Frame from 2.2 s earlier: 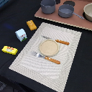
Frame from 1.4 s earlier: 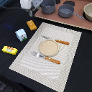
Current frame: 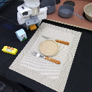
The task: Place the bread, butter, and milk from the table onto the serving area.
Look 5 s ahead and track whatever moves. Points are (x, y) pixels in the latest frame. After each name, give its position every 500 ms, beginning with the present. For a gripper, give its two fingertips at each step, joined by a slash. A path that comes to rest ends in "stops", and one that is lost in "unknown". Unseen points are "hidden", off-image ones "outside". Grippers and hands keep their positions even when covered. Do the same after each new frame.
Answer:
golden toy bread loaf: (32, 25) (32, 25) (33, 25) (35, 22) (37, 19) (40, 20) (45, 20) (49, 26) (51, 36) (52, 44) (52, 46)
gripper: (29, 27)/(38, 24) (28, 28)/(37, 25) (31, 27)/(37, 25) (32, 24)/(37, 22) (34, 20)/(41, 17) (37, 23)/(44, 20) (42, 22)/(49, 20) (46, 28)/(54, 26) (48, 38)/(56, 36) (49, 47)/(56, 46) (51, 46)/(62, 44)

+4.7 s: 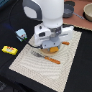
gripper: (50, 48)/(58, 47) (50, 43)/(64, 41) (41, 41)/(55, 40) (31, 45)/(46, 44) (24, 42)/(39, 42) (20, 42)/(36, 40) (15, 43)/(31, 40) (10, 44)/(25, 41) (6, 47)/(20, 41) (6, 48)/(17, 40) (6, 51)/(14, 42)

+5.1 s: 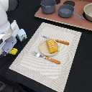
yellow butter box: (10, 50) (10, 50) (10, 50) (10, 50) (12, 49) (16, 48) (20, 46) (26, 50) (34, 61) (39, 66) (40, 66)
gripper: (6, 52)/(14, 42) (6, 53)/(13, 44) (6, 53)/(12, 45) (8, 51)/(11, 47) (6, 48)/(9, 44) (6, 44)/(10, 39) (13, 44)/(17, 40) (22, 51)/(25, 46) (32, 63)/(34, 58) (36, 67)/(39, 59) (34, 66)/(40, 51)

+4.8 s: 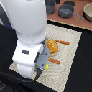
light blue milk carton: hidden hidden hidden hidden hidden hidden hidden (22, 35) (22, 35) (22, 35) (24, 33)
gripper: (36, 66)/(40, 54) (32, 62)/(38, 47) (31, 53)/(37, 40) (30, 45)/(34, 33) (28, 41)/(32, 30) (27, 40)/(32, 30) (24, 38)/(33, 30) (19, 35)/(29, 28) (17, 35)/(27, 29) (15, 37)/(26, 31) (19, 34)/(26, 30)

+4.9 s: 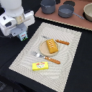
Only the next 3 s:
light blue milk carton: (22, 34) (31, 29) (39, 23) (46, 23) (53, 27) (55, 29) (55, 30)
gripper: (18, 35)/(26, 31) (27, 26)/(33, 23) (36, 20)/(41, 16) (44, 23)/(49, 19) (51, 27)/(56, 23) (53, 29)/(58, 24) (51, 31)/(58, 24)

